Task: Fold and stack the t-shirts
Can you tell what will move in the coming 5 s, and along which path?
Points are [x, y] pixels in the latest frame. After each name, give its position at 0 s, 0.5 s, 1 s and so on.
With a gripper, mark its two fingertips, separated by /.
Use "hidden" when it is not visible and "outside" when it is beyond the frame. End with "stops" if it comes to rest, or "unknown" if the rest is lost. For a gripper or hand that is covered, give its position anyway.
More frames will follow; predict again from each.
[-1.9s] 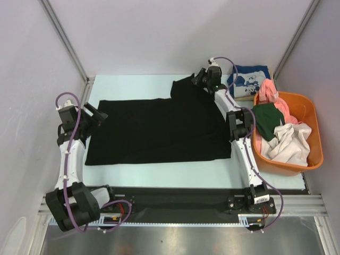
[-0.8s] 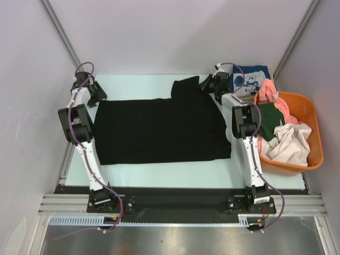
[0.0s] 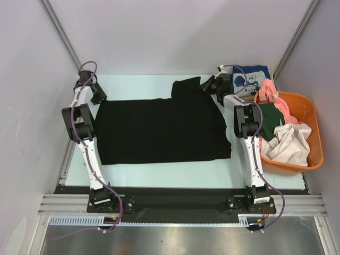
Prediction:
black t-shirt: [163, 127] [163, 128] [163, 130] [162, 135] [161, 138] [161, 139] [161, 139] [161, 139] [159, 138] [155, 132] [151, 123]
robot's left gripper: [101, 102]/[106, 99] [104, 102]/[104, 102] [102, 109]/[102, 109] [100, 122]/[100, 122] [96, 125]/[96, 125] [87, 130]/[99, 117] [102, 125]/[116, 117] [92, 132]/[105, 123] [90, 137]/[101, 126] [91, 130]/[102, 118] [98, 127]/[106, 115]
robot's right gripper: [200, 87]/[200, 87] [199, 88]/[199, 88] [199, 85]/[199, 85] [217, 102]/[217, 102] [223, 115]/[223, 115] [224, 124]/[233, 129] [215, 136]/[227, 142] [217, 117]/[229, 122] [216, 116]/[217, 116] [200, 90]/[200, 90] [177, 72]/[187, 76]

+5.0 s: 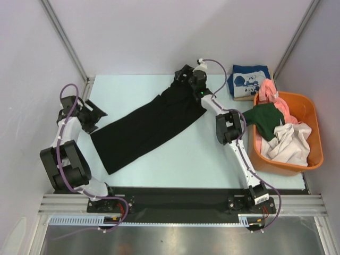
black t-shirt: [151, 123] [153, 122] [154, 122] [154, 122] [154, 122] [154, 122] [161, 130] [179, 140] [185, 143] stops
robot's left gripper: [98, 127]/[107, 115] [91, 123]/[101, 110] [87, 139]/[99, 126] [87, 141]/[100, 128] [88, 141]/[101, 128] [88, 141]/[101, 128] [89, 141]/[103, 128] [118, 146]/[132, 139] [143, 177]/[158, 176] [153, 196]/[166, 196] [162, 200]/[165, 200]
robot's right gripper: [177, 72]/[187, 76] [185, 75]/[198, 82] [121, 161]/[134, 161] [114, 163]/[126, 164] [115, 172]/[127, 173] [120, 161]/[124, 162] [151, 173]/[151, 173] [202, 190]/[202, 190] [209, 186]/[221, 190] [202, 191]/[211, 193] [205, 194]/[205, 194]

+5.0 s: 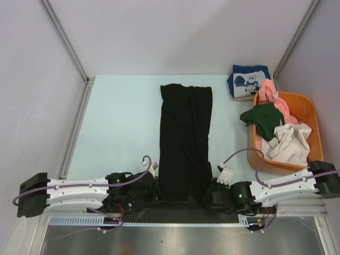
black t-shirt: [185, 143] [185, 141] [184, 140] [185, 128] [185, 126] stops
robot's left gripper: [163, 199]/[164, 199] [164, 183]/[164, 183] [158, 181]/[158, 181] [162, 146]/[162, 146] [164, 130]/[164, 130] [159, 127]/[171, 125] [148, 138]/[162, 136] [147, 151]/[159, 149] [145, 155]/[158, 153] [144, 154]/[156, 153] [140, 148]/[154, 148]
robot's right gripper: [205, 195]/[205, 195] [205, 190]/[205, 190] [199, 184]/[199, 184] [206, 154]/[206, 154] [205, 140]/[205, 140] [203, 132]/[211, 136] [193, 141]/[205, 143] [192, 146]/[200, 147] [199, 131]/[199, 131] [200, 107]/[211, 109] [191, 128]/[205, 127]

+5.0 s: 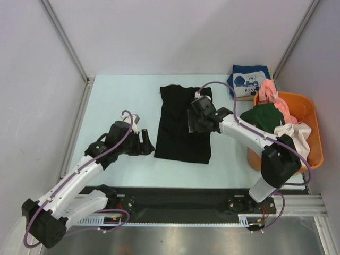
black t-shirt: [185, 124] [185, 124] [185, 124] [185, 123] [185, 121] [185, 121] [185, 121] [185, 120] [181, 131] [181, 139] [181, 135]
robot's left gripper: [140, 148]/[154, 148] [139, 148]/[153, 149] [139, 148]/[153, 149] [139, 148]/[153, 149] [140, 149]/[154, 149] [147, 156]/[159, 154] [156, 151]/[163, 149] [161, 143]/[161, 143] [153, 155]/[153, 155] [150, 155]/[150, 155] [157, 125]/[157, 125]
robot's right gripper: [191, 130]/[204, 129] [190, 141]/[201, 139] [196, 138]/[196, 138] [201, 115]/[201, 115] [199, 119]/[213, 120] [203, 152]/[217, 156] [199, 154]/[208, 158] [206, 149]/[206, 149] [210, 161]/[210, 161] [210, 156]/[210, 156] [213, 132]/[213, 132]

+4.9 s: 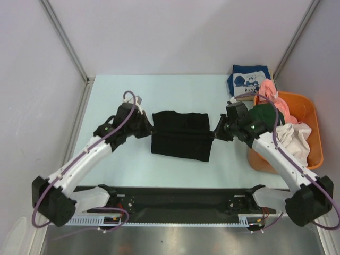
black t-shirt: [181, 135] [182, 132] [182, 130] [182, 130] [182, 130] [181, 130] [191, 114] [228, 86] [239, 74] [245, 71] [248, 72]
robot's left gripper: [155, 130]/[155, 130] [157, 114]/[157, 114] [151, 101]/[162, 96] [134, 113]/[148, 108] [119, 137]/[135, 134] [116, 138]/[132, 135] [115, 137]/[131, 134] [115, 138]/[131, 135] stops
robot's right gripper: [212, 135]/[212, 135] [211, 118]/[211, 118] [206, 106]/[213, 108] [206, 117]/[219, 122] [201, 115]/[210, 121] [195, 124]/[195, 124] [201, 102]/[202, 102] [230, 72]/[230, 72] [244, 61]/[244, 61] [261, 58]/[261, 58] [269, 60]/[271, 60]

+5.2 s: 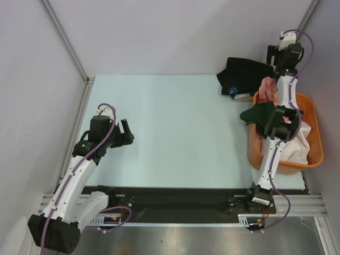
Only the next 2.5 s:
robot's right gripper: [270, 56]/[289, 55] [269, 49]/[286, 54] [198, 96]/[217, 96] [200, 140]/[219, 140] [255, 118]/[272, 129] [244, 137]/[260, 145]

